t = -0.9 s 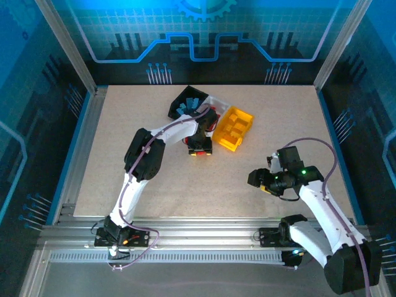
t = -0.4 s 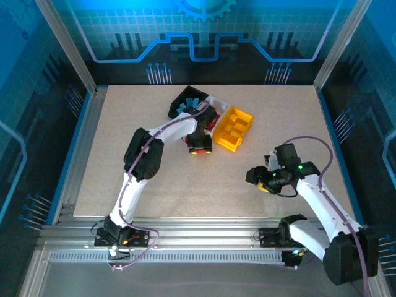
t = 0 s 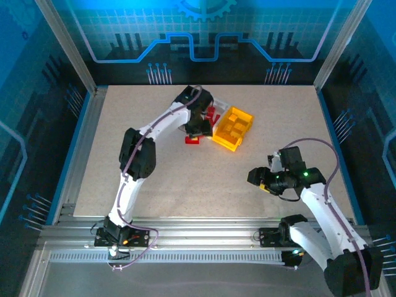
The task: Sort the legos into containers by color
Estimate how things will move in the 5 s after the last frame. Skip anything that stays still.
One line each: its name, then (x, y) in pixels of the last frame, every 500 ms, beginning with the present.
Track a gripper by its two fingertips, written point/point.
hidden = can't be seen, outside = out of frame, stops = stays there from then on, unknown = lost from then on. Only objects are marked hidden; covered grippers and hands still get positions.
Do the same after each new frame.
red lego brick: (200, 135) (203, 119) stops
robot's left gripper: (198, 138)/(207, 137) (197, 119)/(209, 116) (182, 131)/(199, 129) (181, 137)/(198, 137) (186, 142)/(203, 143) (187, 146)/(201, 146) (187, 146)/(200, 146) (189, 143)/(200, 144) (185, 148)/(199, 149) (186, 140)/(200, 141) (192, 140)/(199, 141)
robot's right gripper: (248, 179)/(259, 186) (251, 182)/(262, 190) (246, 184)/(258, 191) (244, 184)/(257, 191) (244, 183)/(257, 189) (245, 183)/(257, 189) (245, 188)/(257, 195) (244, 187)/(256, 194) (245, 186)/(257, 193) (243, 189)/(255, 196) (240, 179)/(252, 186)

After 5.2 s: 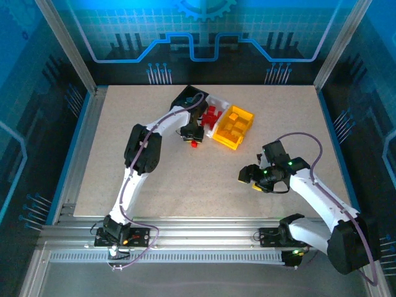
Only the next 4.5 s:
red lego brick: (194, 142) (193, 135) (212, 111) stops
robot's left gripper: (192, 142)/(197, 142) (192, 135)/(197, 134) (204, 112)/(214, 106) (181, 130)/(197, 124) (155, 149)/(175, 142) (152, 133)/(173, 131) (136, 143)/(159, 143) (115, 146)/(137, 141) (129, 141)/(149, 140) (129, 136)/(149, 136)
robot's right gripper: (240, 179)/(252, 186) (242, 181)/(254, 187) (243, 179)/(255, 185) (244, 173)/(257, 178) (248, 145)/(264, 144) (263, 145)/(279, 146) (264, 142)/(280, 142) (254, 146)/(270, 143) (254, 141)/(274, 138) (254, 141)/(274, 137)

